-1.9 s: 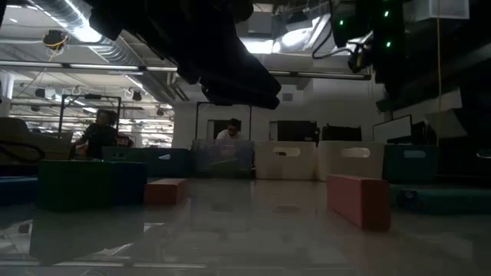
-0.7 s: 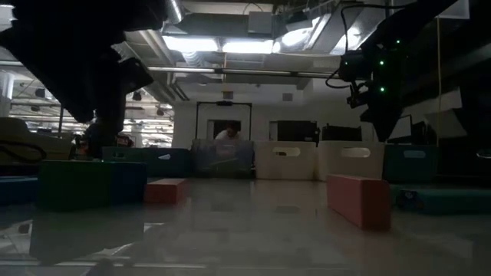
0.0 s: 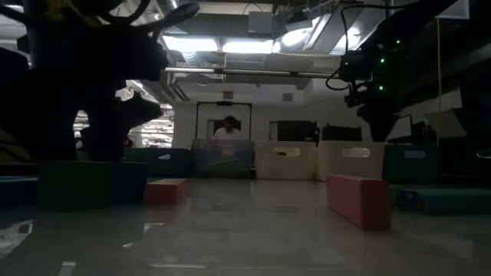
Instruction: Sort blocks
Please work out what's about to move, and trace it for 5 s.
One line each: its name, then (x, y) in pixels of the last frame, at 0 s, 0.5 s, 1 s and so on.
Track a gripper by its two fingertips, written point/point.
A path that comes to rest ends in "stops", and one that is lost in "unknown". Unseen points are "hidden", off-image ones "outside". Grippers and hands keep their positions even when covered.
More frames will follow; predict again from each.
dark blue block: (120, 183) (170, 157) (194, 141) (217, 125) (204, 126) (182, 132) (160, 138) hidden hidden hidden hidden
flat red block: (166, 191) (195, 190) stops
teal bin: (127, 161) (112, 160) (112, 160) (112, 160) (112, 160) (111, 160) (111, 160) (110, 160) (110, 160) (105, 160) (99, 160)
dark blue bin: (168, 163) hidden hidden (150, 162) (150, 162) (150, 162) (150, 162) (149, 162) (149, 162) (158, 162) (170, 162)
clear plastic bin: (222, 159) (206, 158) (205, 158) (204, 158) (203, 158) (203, 158) (203, 158) (203, 158) (203, 158) (212, 158) (222, 159)
cream bin: (285, 160) (265, 159) (265, 159) (265, 159) (265, 159) (265, 159) (265, 159) (265, 159) (265, 159) (273, 160) (284, 160)
cream bin: (351, 161) (331, 160) (331, 160) (331, 160) (331, 160) (331, 161) (331, 161) (331, 161) (331, 161) (338, 161) (345, 162)
robot's left gripper: (109, 189)/(77, 194) (154, 172)/(140, 173) (204, 122)/(201, 120) (211, 126)/(213, 128) (202, 129)/(205, 132) (189, 116)/(193, 118) (141, 136)/(147, 139) (146, 138)/(155, 143) (113, 133)/(123, 141) (140, 146)/(151, 150) (136, 136)/(145, 140)
robot's right gripper: (378, 144)/(383, 141) (360, 140)/(362, 141) (357, 135)/(359, 130) (335, 120)/(335, 117) (318, 152)/(317, 148) (319, 164)/(321, 161) (304, 159)/(304, 159) (270, 132)/(272, 132) (271, 132)/(273, 131) (279, 137)/(283, 135) (282, 140)/(287, 138)

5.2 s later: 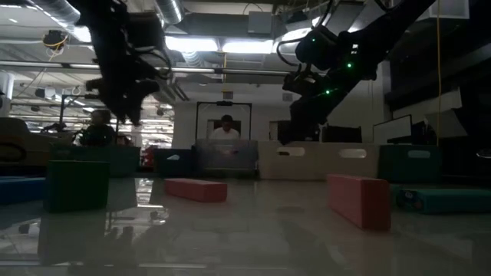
teal bin: (96, 160) (96, 160) (130, 161) stops
cream bin: (288, 160) (288, 160) (290, 160) (292, 160) (293, 159) (305, 158) (305, 158) (298, 159) (291, 160) stops
robot's left gripper: (126, 123)/(137, 126) (94, 145)/(109, 148) (142, 147)/(154, 149) (150, 135)/(162, 137) (163, 139)/(171, 132) (188, 114)/(191, 103) (187, 115)/(189, 104) (187, 115)/(189, 105) (187, 115)/(189, 105) (186, 114)/(188, 103) (185, 111)/(186, 100)
robot's right gripper: (283, 140)/(287, 138) (281, 140)/(285, 139) (281, 140)/(285, 139) (281, 140)/(285, 139) (282, 135)/(282, 137) (294, 125)/(292, 123) (316, 111)/(304, 111) (298, 156)/(296, 150) (290, 151)/(291, 148) (339, 145)/(327, 145) (396, 159)/(364, 157)

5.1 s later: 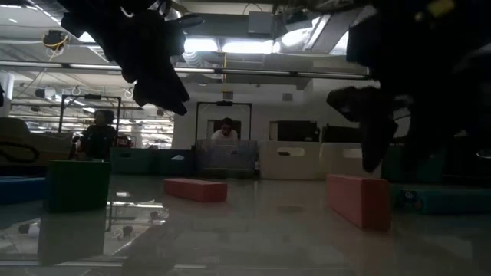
red rectangular block: (358, 202) (355, 201) (352, 200) (349, 199) stops
teal block: (413, 195) hidden hidden hidden hidden hidden (313, 195) (313, 195) (309, 193) (291, 187) (248, 142)
robot's right gripper: (397, 171)/(365, 167) (396, 207)/(363, 199) (383, 203)/(357, 197) (383, 202)/(351, 195) (371, 193)/(335, 186) (352, 189)/(338, 186) (314, 168)/(314, 168) (323, 170)/(307, 165) (335, 189)/(309, 181) (321, 199)/(309, 194) (251, 132)/(247, 124)

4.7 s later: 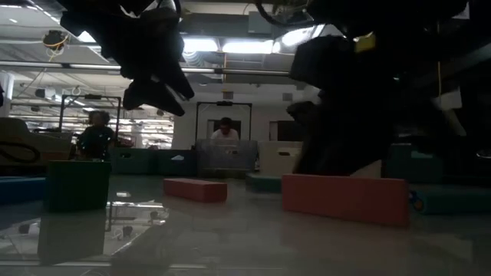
teal block: (282, 184) (218, 106) (208, 96) (199, 82) (198, 88) (191, 117) (182, 119) (130, 127) hidden hidden hidden
robot's left gripper: (183, 113)/(190, 98) (192, 102)/(200, 83) (191, 95)/(198, 74) (191, 94)/(198, 74) (194, 86)/(195, 83) (187, 117)/(188, 115) (182, 116)/(184, 115) (124, 125)/(127, 125) (131, 134)/(138, 134) stops
robot's right gripper: (301, 188)/(292, 182) (230, 108)/(230, 102) (225, 105)/(225, 99) (211, 86)/(213, 82) (211, 84)/(213, 79) (222, 86)/(224, 80) (300, 146)/(295, 138) (356, 169)/(346, 164) (375, 174)/(361, 171) (440, 145)/(416, 153) (475, 159)/(439, 162)

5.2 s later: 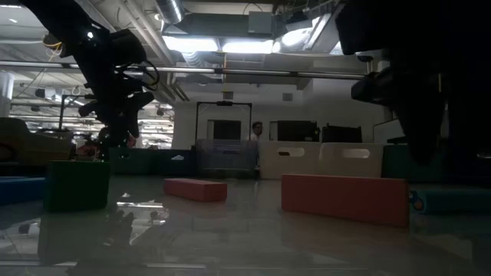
teal block with patterned end: (453, 202) (453, 202) (450, 201) (338, 153) (226, 105) (202, 94) (199, 89) (194, 84) (186, 96) (178, 109) (149, 125)
robot's left gripper: (128, 137)/(136, 137) (127, 138)/(134, 138) (161, 122)/(167, 113) (168, 107)/(172, 95) (180, 99)/(186, 88) (189, 84)/(194, 72) (186, 82)/(190, 69) (186, 81)/(190, 68) (187, 81)/(188, 77) (178, 107)/(179, 106) (143, 120)/(145, 120)
robot's right gripper: (470, 159)/(429, 163) (469, 222)/(414, 209) (409, 211)/(394, 207) (266, 149)/(264, 144) (200, 98)/(205, 96) (192, 89)/(198, 87) (190, 85)/(196, 84) (185, 77)/(191, 77) (185, 78)/(193, 78) (204, 101)/(212, 103) (234, 129)/(234, 135)

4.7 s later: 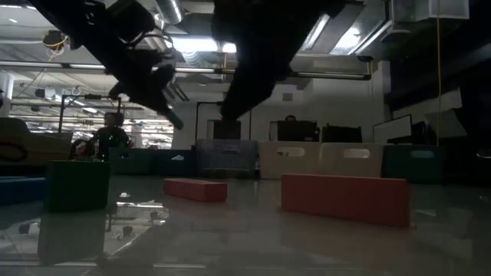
red rectangular block: (345, 199) (345, 199) (345, 199) (345, 199) (345, 199) (346, 199) (349, 198) (340, 171) (319, 180) stops
teal block with patterned end: (170, 115) (135, 131) hidden hidden hidden hidden hidden hidden hidden hidden hidden
robot's left gripper: (166, 111)/(168, 110) (132, 125)/(136, 126) (131, 128)/(140, 130) (182, 105)/(185, 97) (186, 89)/(180, 77) (195, 116)/(186, 106) (202, 115)/(192, 105) (195, 95)/(177, 87) (197, 81)/(178, 71) (201, 85)/(184, 78) (195, 95)/(178, 91)
robot's right gripper: (221, 111)/(223, 118) (230, 131)/(233, 139) (230, 131)/(234, 140) (272, 147)/(272, 155) (316, 141)/(310, 155) (317, 133)/(315, 143) (323, 207)/(325, 201) (314, 188)/(314, 186) (311, 104)/(310, 101) (323, 124)/(324, 123) (321, 124)/(324, 126)

